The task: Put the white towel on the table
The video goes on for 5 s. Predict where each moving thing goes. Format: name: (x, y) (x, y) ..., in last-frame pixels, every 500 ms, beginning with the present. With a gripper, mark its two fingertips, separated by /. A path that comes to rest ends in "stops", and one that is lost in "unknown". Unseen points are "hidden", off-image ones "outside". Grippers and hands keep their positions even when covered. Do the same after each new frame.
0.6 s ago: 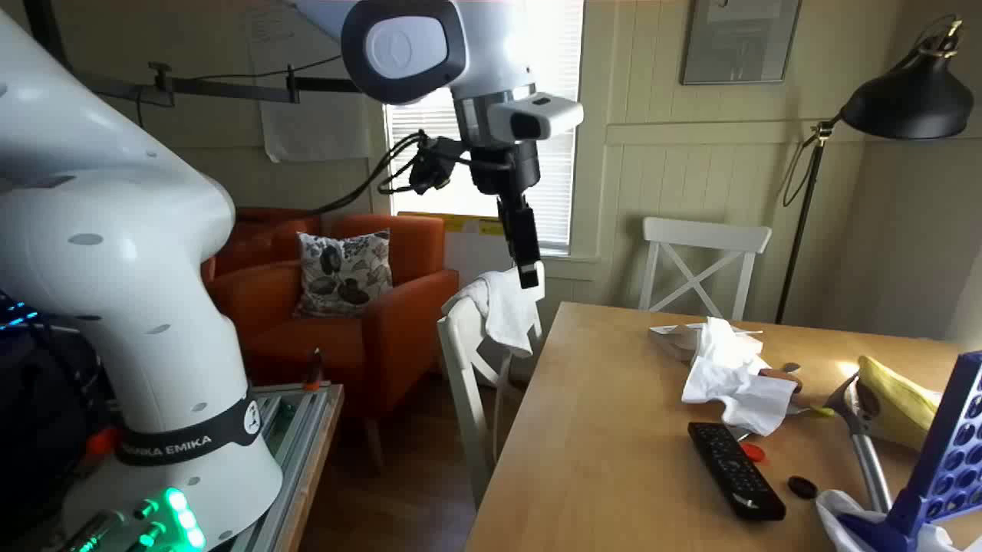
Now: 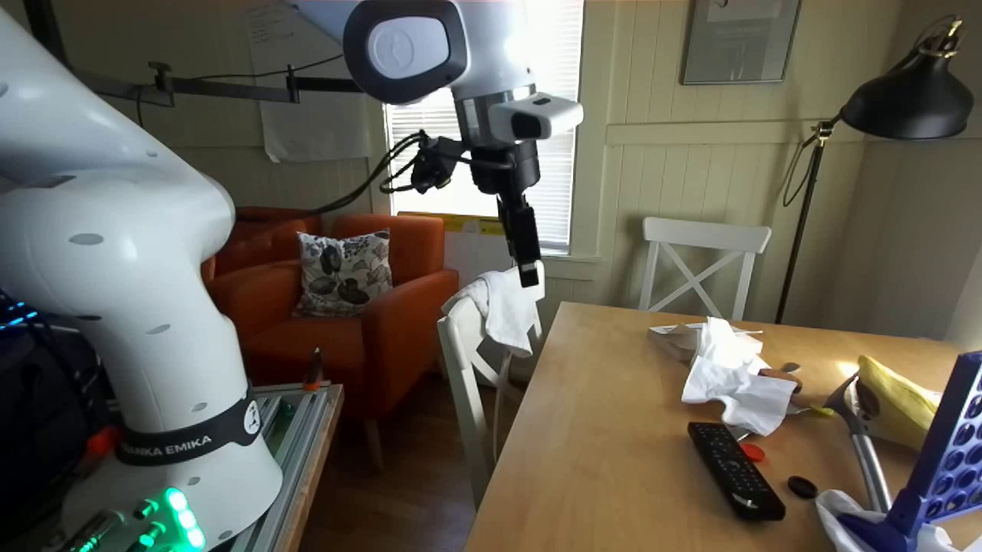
white towel: (503, 307) (503, 307) (503, 307) (503, 307) (503, 307) (503, 307) (503, 307) (503, 307) (502, 300) (500, 282) (497, 265)
gripper: (532, 284)/(520, 256) (496, 246)/(471, 235) (479, 241)/(448, 239) (481, 241)/(450, 239) (489, 254)/(456, 254) (491, 267)/(467, 269) (493, 273)/(471, 275) (495, 282)/(475, 284) (489, 281)/(481, 282) (487, 276)/(483, 276) (490, 240)/(487, 240)

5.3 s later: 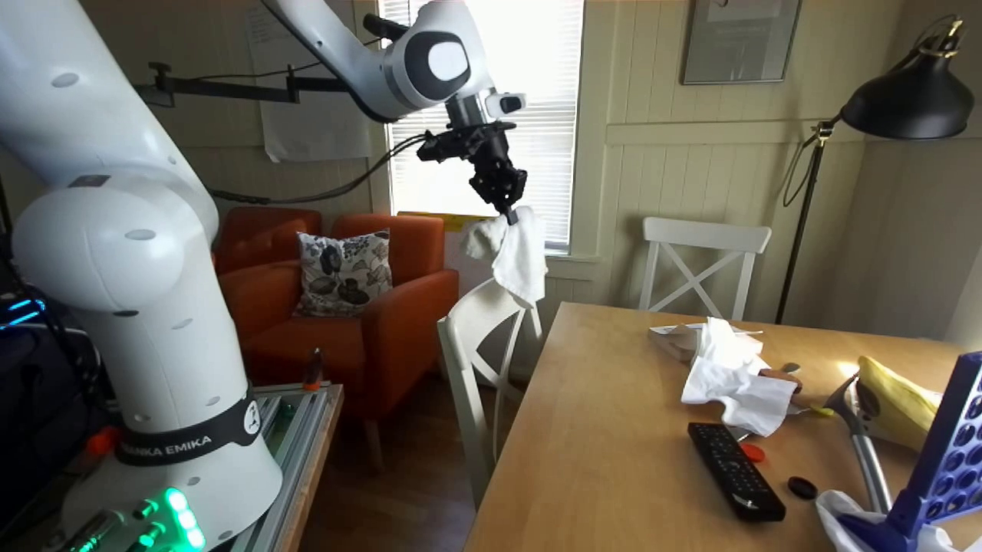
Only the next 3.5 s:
white towel: (513, 253) (591, 279) (657, 299) (702, 310) (748, 322) (763, 342) (745, 372) (733, 393)
gripper: (516, 222)/(512, 222) (586, 235)/(583, 234) (637, 253)/(634, 252) (641, 257)/(638, 256) (734, 274)/(732, 273) (740, 285)/(738, 284) (741, 318)/(739, 316) (751, 308)/(740, 300)

